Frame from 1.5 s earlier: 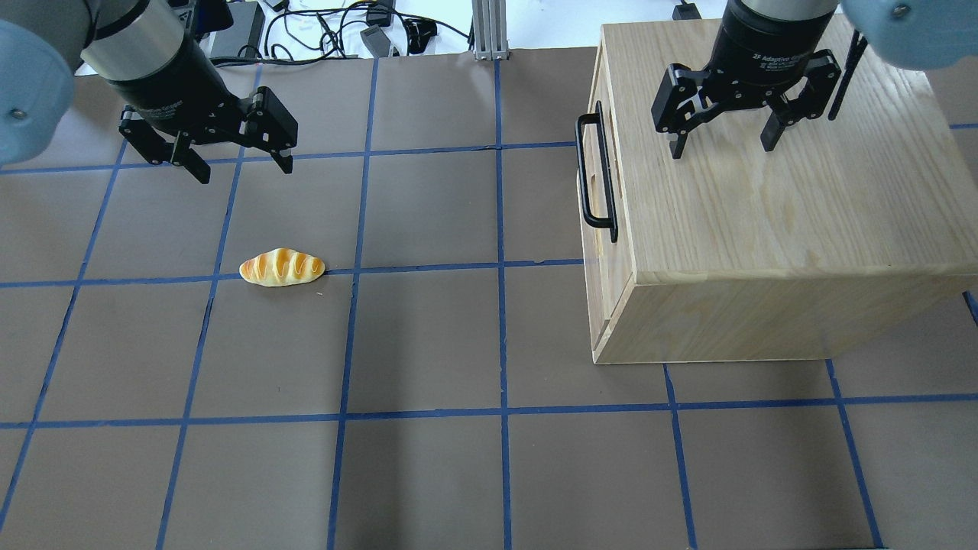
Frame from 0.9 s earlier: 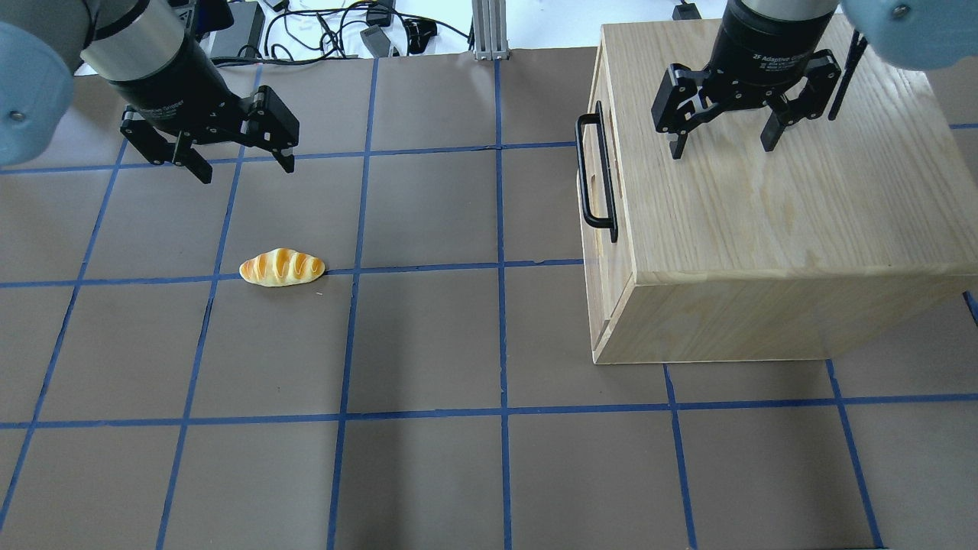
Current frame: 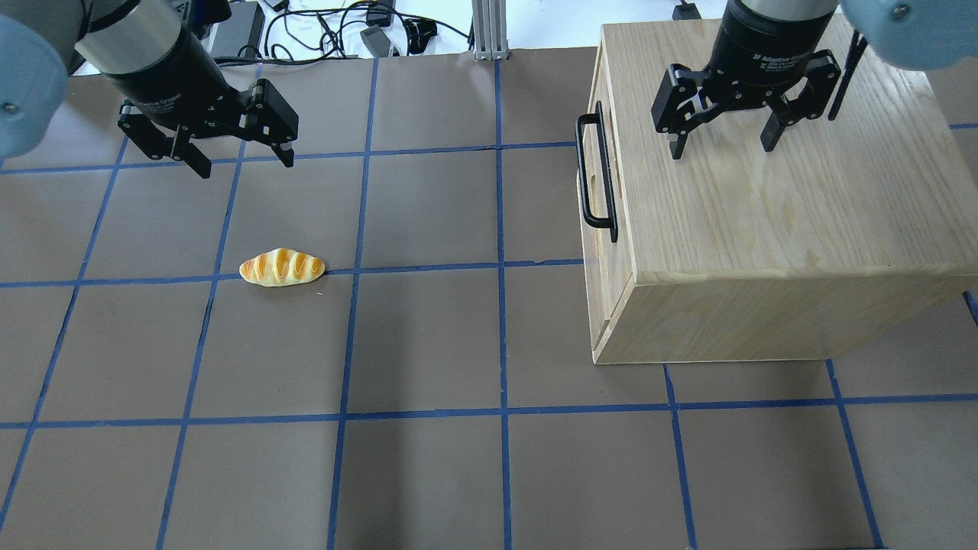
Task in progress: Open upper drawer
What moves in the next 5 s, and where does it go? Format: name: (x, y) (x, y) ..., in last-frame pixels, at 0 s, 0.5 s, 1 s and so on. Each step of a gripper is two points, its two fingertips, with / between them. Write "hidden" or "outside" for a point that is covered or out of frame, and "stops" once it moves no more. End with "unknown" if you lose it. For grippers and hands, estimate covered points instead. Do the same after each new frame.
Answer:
robot's left gripper: (211, 170)/(287, 159) (215, 169)/(291, 158) (256, 161)/(330, 146) (317, 151)/(390, 129) (417, 151)/(484, 118) (480, 164)/(544, 130) (516, 176)/(579, 143) (529, 189)/(591, 159) (531, 195)/(593, 166) (530, 198)/(591, 169) (518, 194)/(579, 168)

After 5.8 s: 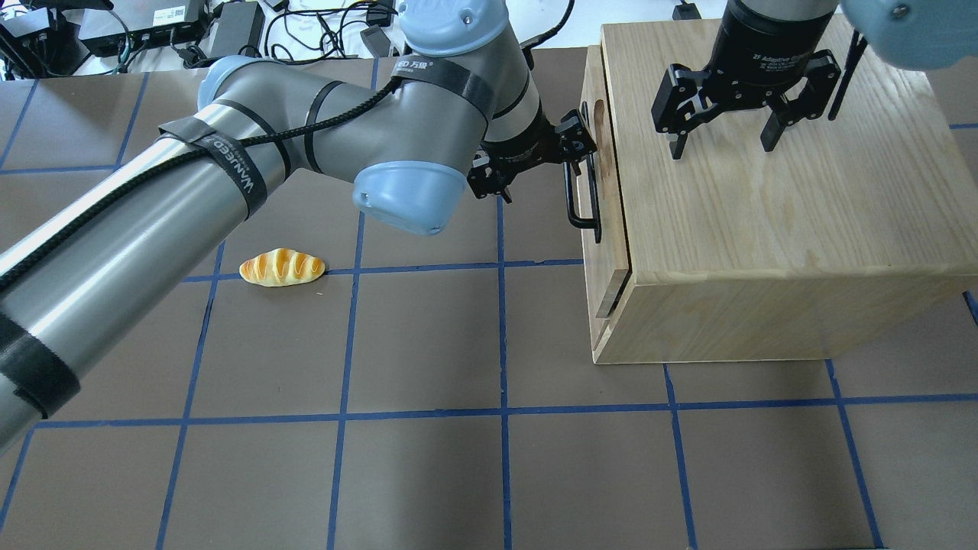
wooden upper drawer with black handle: (720, 177) (710, 177) (697, 179) (684, 179) (673, 179) (665, 179) (651, 180) (629, 180) (621, 180) stops
robot's left gripper: (511, 195)/(573, 170) (501, 199)/(564, 175) (490, 197)/(552, 172) (477, 194)/(539, 168) (460, 189)/(522, 165) (451, 186)/(513, 163) (434, 180)/(496, 158) (419, 178)/(481, 156) (396, 174)/(458, 152) (373, 168)/(439, 148) (250, 129)/(326, 113)

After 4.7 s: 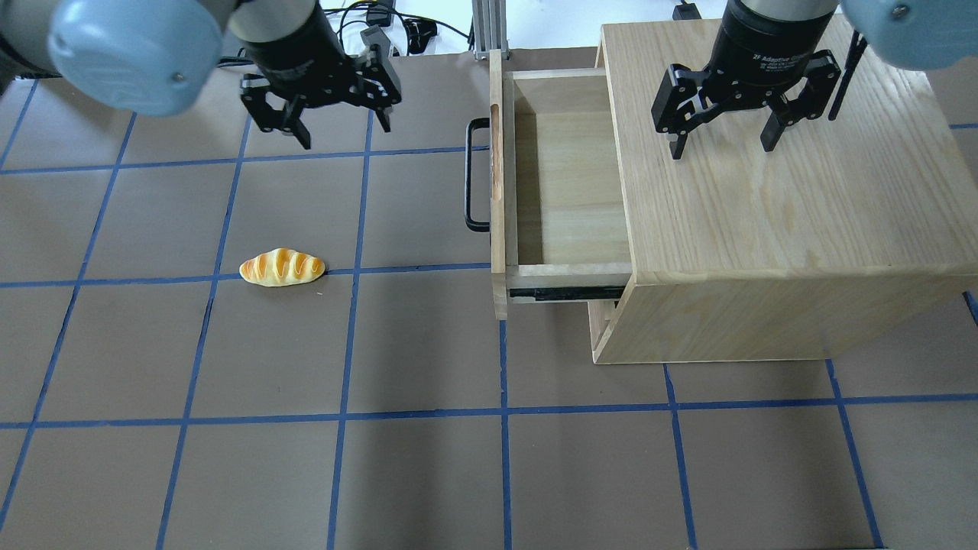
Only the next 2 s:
robot's left gripper: (327, 149)/(398, 132) (181, 129)/(261, 116) (147, 148)/(229, 138) (163, 149)/(244, 140) (171, 148)/(251, 139)

